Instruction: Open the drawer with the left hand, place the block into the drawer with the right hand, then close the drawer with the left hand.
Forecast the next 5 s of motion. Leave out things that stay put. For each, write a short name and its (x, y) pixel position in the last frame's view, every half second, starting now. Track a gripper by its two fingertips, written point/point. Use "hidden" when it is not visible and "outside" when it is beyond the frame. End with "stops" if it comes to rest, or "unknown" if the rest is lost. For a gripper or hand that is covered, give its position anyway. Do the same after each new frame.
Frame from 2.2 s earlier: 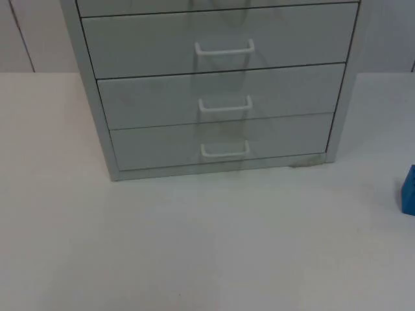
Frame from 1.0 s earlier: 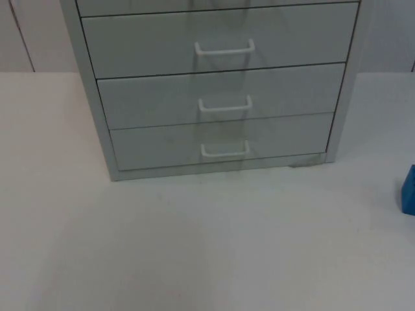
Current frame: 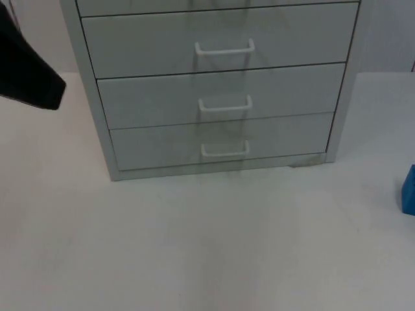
grey drawer with white handle: (222, 141) (222, 141) (222, 141) (222, 141) (222, 141) (222, 141) (223, 146) (223, 155) (229, 176) (234, 192) (232, 187)
robot's left gripper: outside/(35, 89) (103, 117)/(139, 174) (203, 130)/(212, 193) (245, 164)/(244, 219) (240, 154)/(245, 188) (227, 147)/(233, 178) (236, 149)/(241, 175) (230, 164)/(230, 166) (242, 233)/(242, 236) (254, 263)/(254, 266) (256, 236)/(264, 294)

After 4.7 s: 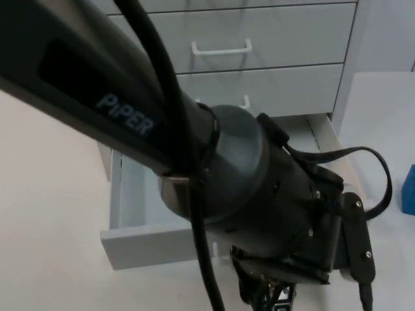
grey drawer with white handle: (235, 192) (230, 184) stops
robot's left gripper: (256, 253)/(259, 278) (263, 227)/(274, 289) (289, 200)/(323, 269) (197, 131)/(244, 155) (54, 167)/(104, 177) outside outside outside outside stops
robot's right gripper: outside outside outside outside outside outside outside outside outside outside (409, 191)/outside

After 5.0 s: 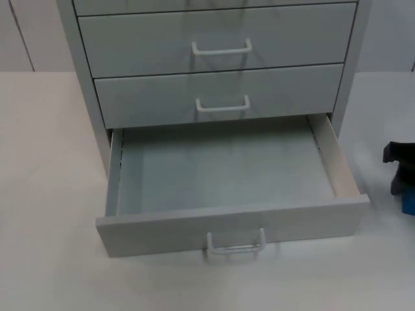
blue block: (412, 190) hidden (413, 115) (311, 129) (284, 171) (276, 186) stops
robot's right gripper: (405, 190)/outside outside outside (293, 128)/(328, 121) (261, 177)/(292, 170) (247, 162)/(302, 153) (252, 142)/(317, 127) (305, 195)/(369, 170) outside outside outside

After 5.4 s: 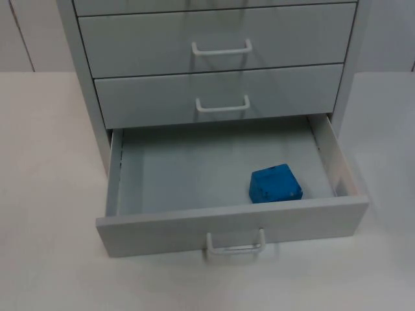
grey drawer with white handle: (230, 184) (230, 184) (230, 184) (230, 184) (229, 183) (226, 172) (223, 151) (220, 141) stops
blue block: (275, 186) (275, 186) (275, 186) (275, 186) (274, 185) (269, 167) (265, 141) hidden hidden hidden hidden
robot's left gripper: outside (75, 164)/(75, 164) (135, 187)/(135, 187) (167, 218)/(167, 218) (190, 232)/(190, 232) (203, 228)/(203, 228) (198, 161)/(198, 161) (182, 151)/(182, 151) (195, 187)/(195, 187) (208, 195)/(208, 195) (82, 173)/(82, 173)

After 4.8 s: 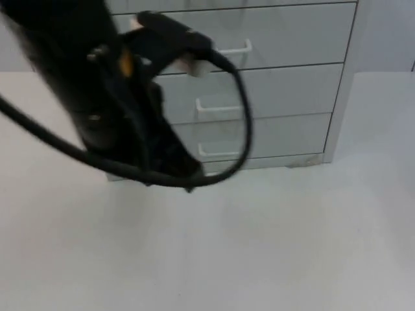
robot's left gripper: (150, 178)/(150, 178) outside outside outside outside outside outside outside outside outside outside

